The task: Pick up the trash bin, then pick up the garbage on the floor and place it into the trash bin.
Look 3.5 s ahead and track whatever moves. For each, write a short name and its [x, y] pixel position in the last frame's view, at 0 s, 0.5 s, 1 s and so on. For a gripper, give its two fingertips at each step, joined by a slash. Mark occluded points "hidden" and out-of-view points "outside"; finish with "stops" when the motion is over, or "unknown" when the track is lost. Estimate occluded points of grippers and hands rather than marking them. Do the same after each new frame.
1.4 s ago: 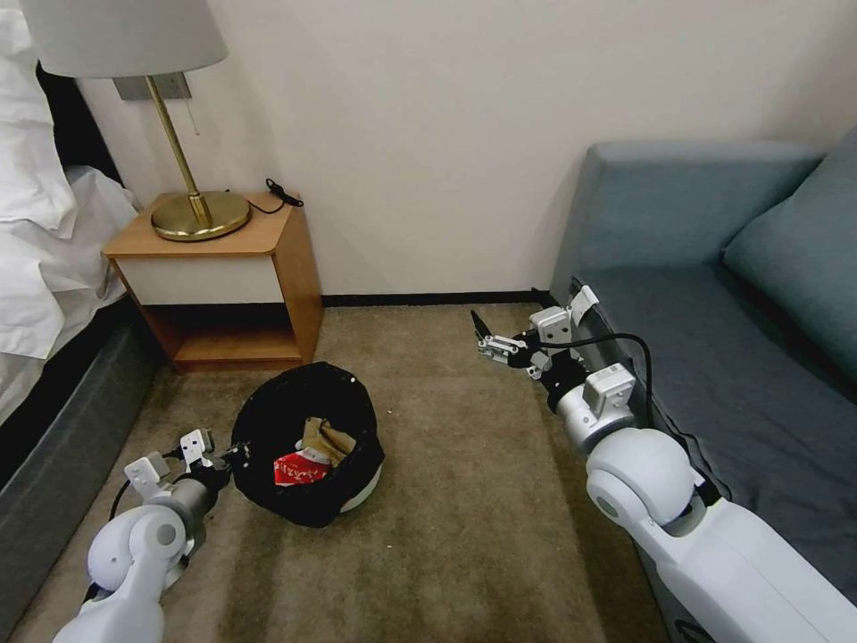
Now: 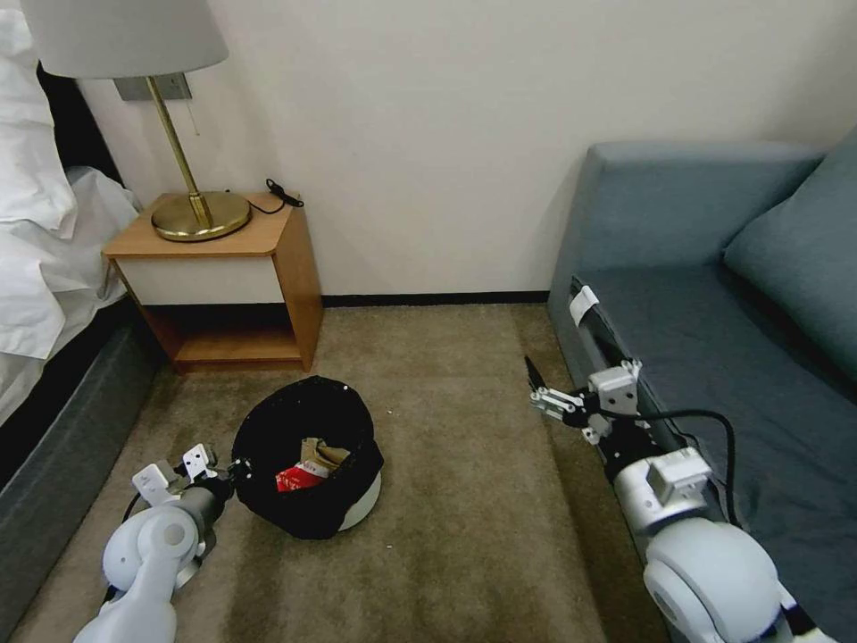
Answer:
robot's left gripper: [251, 460]/[252, 459] [250, 461]/[255, 457] [243, 445]/[270, 430] [202, 422]/[254, 412] [184, 404]/[245, 400] [187, 420]/[246, 415] [185, 407]/[245, 402] [187, 398]/[247, 393]
robot's right gripper: [603, 343]/[533, 364] [633, 360]/[557, 378] [642, 370]/[565, 386] [655, 371]/[575, 385] [653, 393]/[574, 400] [664, 379]/[580, 388] [676, 376]/[589, 384] [685, 373]/[598, 381]

